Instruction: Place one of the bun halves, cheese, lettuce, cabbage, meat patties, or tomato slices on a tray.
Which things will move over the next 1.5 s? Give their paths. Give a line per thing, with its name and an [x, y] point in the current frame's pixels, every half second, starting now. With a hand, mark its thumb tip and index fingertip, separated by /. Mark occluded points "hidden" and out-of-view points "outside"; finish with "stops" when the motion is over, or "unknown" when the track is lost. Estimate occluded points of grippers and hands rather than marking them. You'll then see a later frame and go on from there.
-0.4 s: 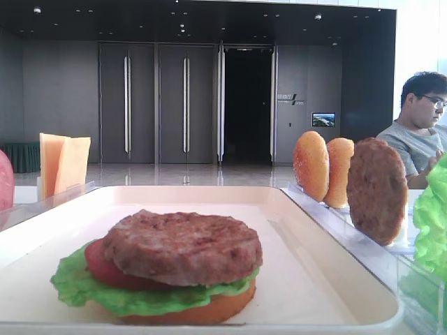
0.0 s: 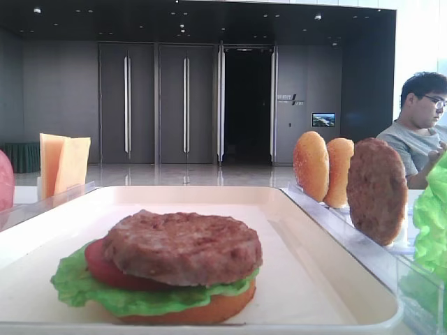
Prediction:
human hand: [441, 147]/[444, 144] [441, 142]/[445, 142] [441, 140]/[446, 139] [442, 138]/[446, 137]

